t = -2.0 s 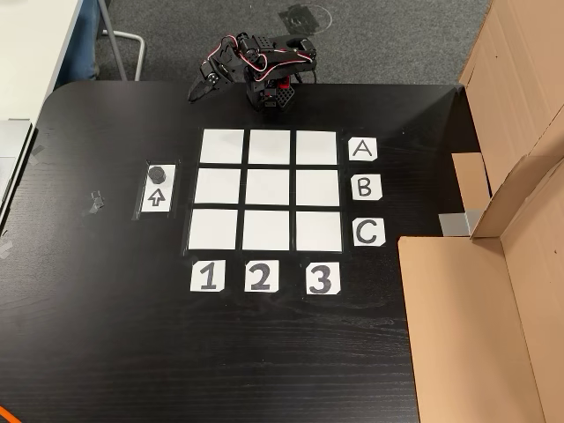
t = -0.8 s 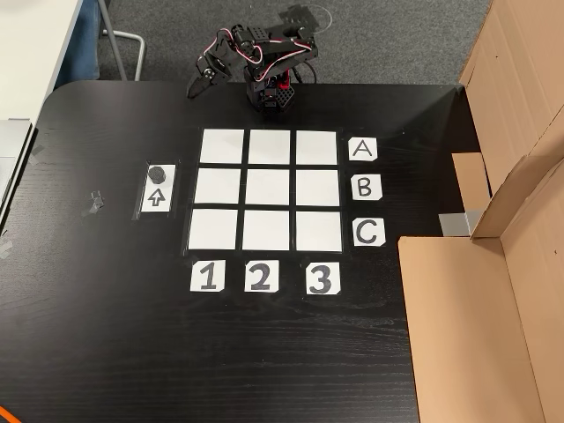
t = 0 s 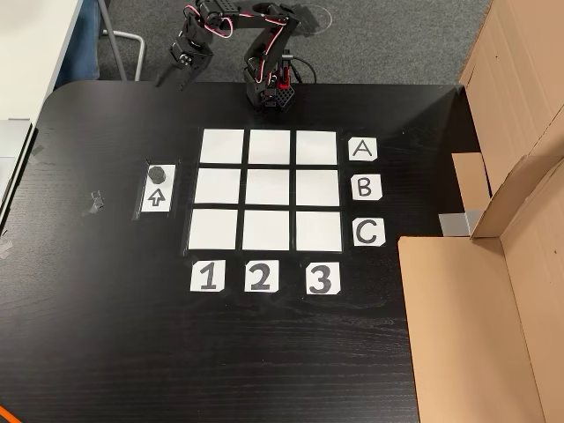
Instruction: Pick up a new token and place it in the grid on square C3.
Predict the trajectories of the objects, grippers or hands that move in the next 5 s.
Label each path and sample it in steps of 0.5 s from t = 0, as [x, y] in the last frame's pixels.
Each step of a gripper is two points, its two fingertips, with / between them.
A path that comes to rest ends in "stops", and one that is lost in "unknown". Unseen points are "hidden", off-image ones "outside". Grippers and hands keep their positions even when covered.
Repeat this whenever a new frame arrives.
gripper: [179, 91]/[159, 89] [164, 93]/[131, 90] [151, 110]/[112, 109] [146, 132]/[105, 136] [163, 147]/[119, 159] [168, 155]/[126, 167] [171, 161]/[129, 174] [170, 164]/[129, 178] [169, 165]/[130, 178] [169, 169]/[158, 172] [168, 168]/[157, 172]

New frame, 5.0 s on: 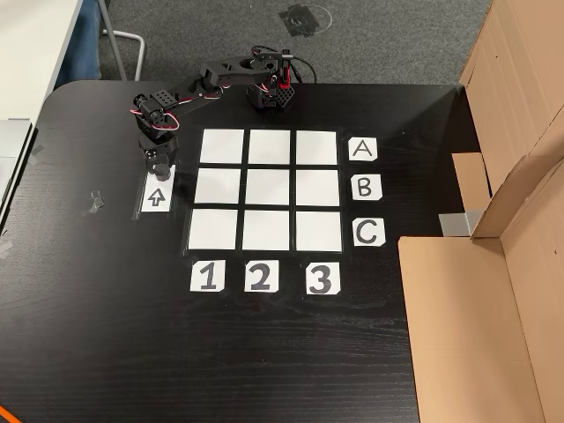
dark octagonal token: [162, 172] [167, 167] [192, 162] [234, 163] [269, 163] [283, 175] [296, 191] [307, 207] [315, 216] [315, 226] [308, 226]
gripper: [168, 168]/[157, 172] [174, 164]/[163, 169] [194, 157]/[184, 163] [237, 158]/[231, 166] [272, 156]/[269, 165] [284, 167]/[282, 177] [294, 188]/[292, 197] [305, 202]/[304, 212] [312, 211]/[311, 220] [312, 214]/[312, 228] [313, 211]/[311, 238]

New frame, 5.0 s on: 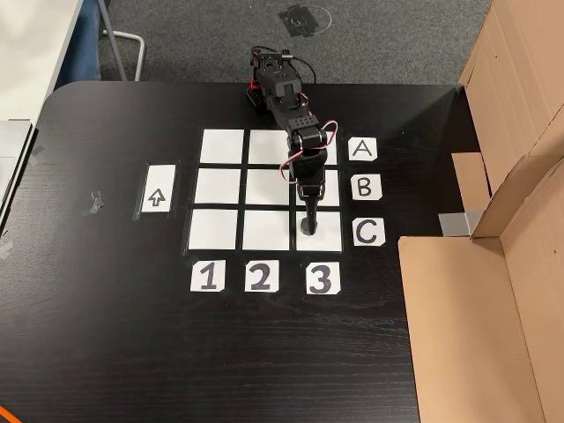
gripper: [313, 211]/[311, 238] [311, 189]/[309, 217] [268, 147]/[256, 162] [204, 107]/[193, 107] [180, 74]/[180, 74] [172, 68]/[172, 68] [178, 83]/[178, 83] [185, 95]/[185, 95] [189, 101]/[189, 101] stops

